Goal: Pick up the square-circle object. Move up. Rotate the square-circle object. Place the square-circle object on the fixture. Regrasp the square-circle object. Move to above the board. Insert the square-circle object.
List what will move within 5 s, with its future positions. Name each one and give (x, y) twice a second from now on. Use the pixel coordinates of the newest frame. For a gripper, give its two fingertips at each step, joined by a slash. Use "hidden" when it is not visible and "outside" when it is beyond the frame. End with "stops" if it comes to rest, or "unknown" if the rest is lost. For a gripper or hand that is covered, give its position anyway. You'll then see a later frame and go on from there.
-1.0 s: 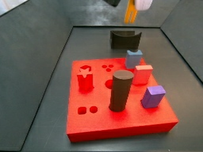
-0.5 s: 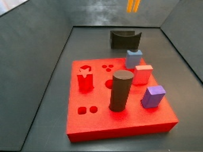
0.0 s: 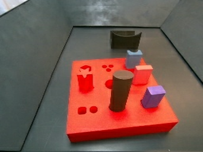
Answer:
yellow two-pronged square-circle object: hidden hidden (100, 0) (87, 0) (91, 0) (93, 0) (92, 0) (89, 2) (86, 5) (89, 25) (90, 54)
gripper: outside outside outside outside outside outside outside outside outside outside (97, 54)/(97, 41)

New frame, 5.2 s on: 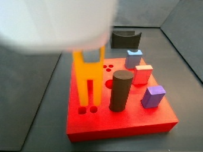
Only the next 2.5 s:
yellow two-pronged square-circle object: (89, 67) (84, 75) (79, 79) (77, 81) (81, 80) (85, 86)
gripper: (93, 64)/(94, 48) (88, 74)/(89, 58) (80, 76)/(81, 61) (80, 77)/(79, 62) (82, 78)/(82, 64) (93, 83)/(92, 69)

